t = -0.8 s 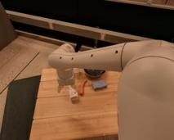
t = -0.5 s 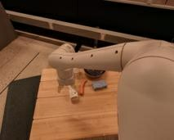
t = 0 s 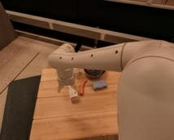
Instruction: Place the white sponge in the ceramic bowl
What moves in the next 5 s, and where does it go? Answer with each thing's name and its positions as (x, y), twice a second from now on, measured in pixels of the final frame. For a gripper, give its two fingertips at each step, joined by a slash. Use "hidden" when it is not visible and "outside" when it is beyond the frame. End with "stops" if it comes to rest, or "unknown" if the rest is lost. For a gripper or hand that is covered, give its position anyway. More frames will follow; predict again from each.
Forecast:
robot's right gripper: (61, 93)/(78, 91) (61, 93)/(78, 91) (61, 93)/(78, 91) (61, 90)/(78, 88) (71, 75)/(88, 73) (70, 76)/(86, 75) (85, 78)/(100, 80) (96, 78)/(110, 80) (96, 79)/(111, 80) (97, 79)/(110, 79) (94, 84)/(107, 83)

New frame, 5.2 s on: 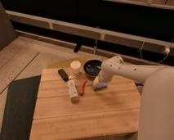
blue-grey sponge: (100, 85) (100, 85) (100, 84) (101, 83) (102, 80) (105, 74) (102, 67) (95, 70) (101, 75) (105, 73) (101, 74)
dark ceramic bowl: (94, 69) (94, 69) (94, 69) (94, 69) (94, 69) (94, 69) (94, 69) (95, 69) (97, 72) (102, 71) (102, 72)
robot's right gripper: (94, 85)/(106, 83) (93, 87)/(104, 84) (92, 89)/(102, 86) (97, 88)/(99, 87) (100, 79)/(101, 78) (102, 73)/(104, 72) (98, 66)/(99, 66) (90, 68)/(91, 68) (101, 77)/(102, 77) (99, 70)/(100, 70) (96, 71)/(98, 70)

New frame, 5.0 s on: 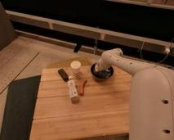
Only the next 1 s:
robot's right gripper: (96, 71)/(98, 70) (91, 72)/(102, 69) (90, 72)/(104, 68)

